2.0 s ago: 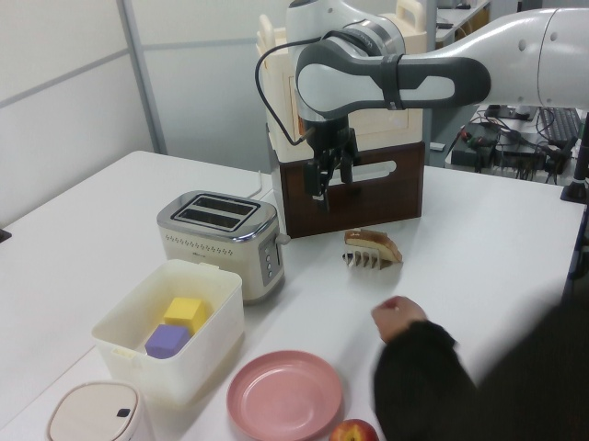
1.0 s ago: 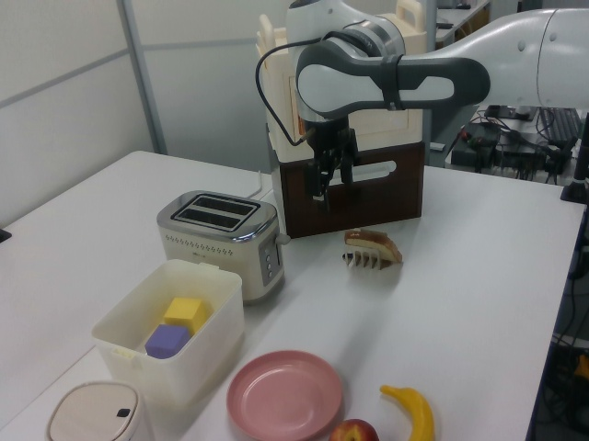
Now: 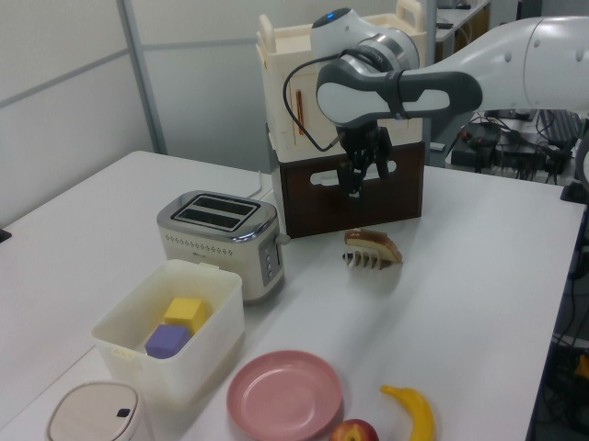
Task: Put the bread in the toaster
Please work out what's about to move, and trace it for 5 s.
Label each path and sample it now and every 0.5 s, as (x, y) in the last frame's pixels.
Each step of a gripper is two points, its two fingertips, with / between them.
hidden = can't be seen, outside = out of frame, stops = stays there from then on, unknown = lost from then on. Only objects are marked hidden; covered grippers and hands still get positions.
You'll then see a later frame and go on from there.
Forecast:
slice of bread: (373, 248) (373, 248) (373, 248) (373, 248) (373, 248) (374, 249) (369, 237) (362, 206) (335, 184) (279, 173) (237, 165)
gripper: (383, 177)/(361, 203) (381, 202)/(361, 228) (379, 215)/(361, 238) (380, 222)/(367, 242) (380, 231)/(371, 244) (376, 236)/(375, 238) (374, 222)/(372, 224) (369, 194)/(368, 196) (346, 172)/(344, 174) (293, 167)/(291, 169) (250, 158)/(248, 159)

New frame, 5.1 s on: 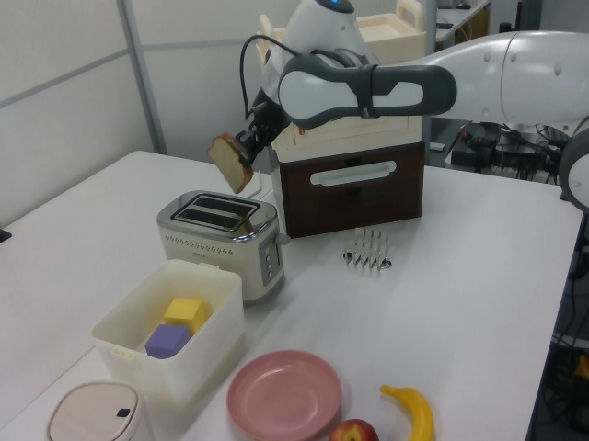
slice of bread: (230, 164) (221, 187) (222, 188) (227, 185) (228, 190) (226, 198) (226, 198) (226, 195) (226, 184) (226, 186) (227, 193)
gripper: (246, 162)/(244, 163) (233, 189)/(231, 190) (236, 190)/(234, 190) (249, 181)/(246, 182) (257, 176)/(241, 182) (260, 175)/(240, 183) (261, 189)/(239, 199) (251, 203)/(249, 204) (249, 189)/(247, 190) (250, 191)/(248, 192) (250, 202)/(249, 203)

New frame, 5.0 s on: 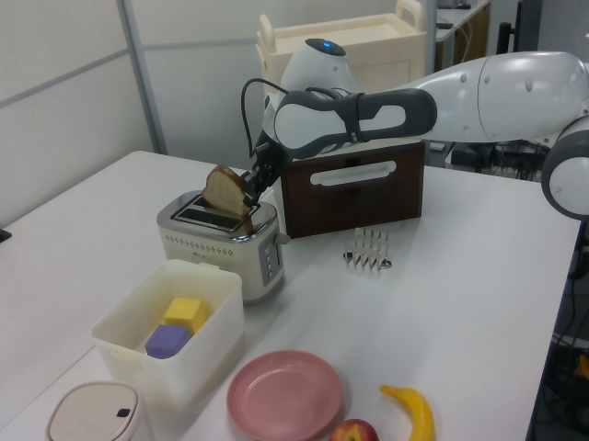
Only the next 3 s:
slice of bread: (227, 193) (227, 194) (226, 194) (223, 201) (217, 209) stops
gripper: (250, 203)/(248, 204) (253, 206)/(251, 207) (254, 206)/(252, 207) (265, 197)/(245, 208) (267, 186)/(242, 200) (291, 175)/(266, 189) (333, 178)/(311, 196)

